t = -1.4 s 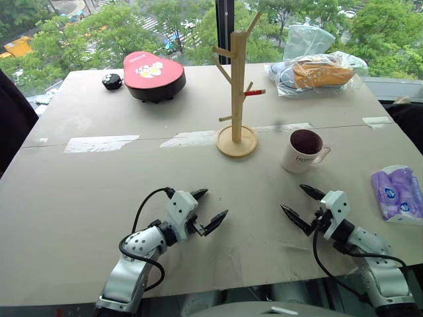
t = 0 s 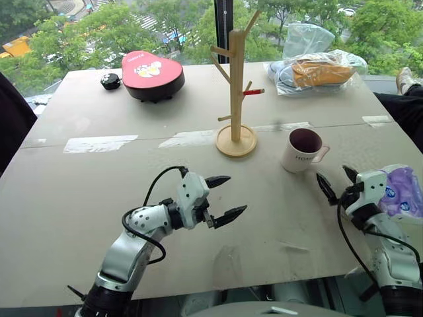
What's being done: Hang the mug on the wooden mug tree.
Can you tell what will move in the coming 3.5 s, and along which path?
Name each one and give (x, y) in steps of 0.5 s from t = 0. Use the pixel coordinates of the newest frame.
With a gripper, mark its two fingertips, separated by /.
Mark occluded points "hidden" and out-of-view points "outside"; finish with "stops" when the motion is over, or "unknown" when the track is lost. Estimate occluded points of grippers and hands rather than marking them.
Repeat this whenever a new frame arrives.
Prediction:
pale pink mug: (303, 151) (303, 151) (305, 153) (295, 143) (274, 98) (265, 105) (254, 113) (251, 115)
left gripper: (231, 178)/(248, 205) (237, 170)/(253, 198) (236, 168)/(254, 195) (219, 157)/(241, 178) (194, 123)/(223, 139) (196, 124)/(224, 140) (198, 126)/(227, 142) (195, 164)/(220, 181)
right gripper: (342, 165)/(317, 173) (336, 151)/(313, 159) (326, 151)/(315, 158) (309, 126)/(307, 131) (276, 68)/(276, 73) (261, 76)/(261, 80) (264, 56)/(263, 87) (296, 118)/(284, 143)

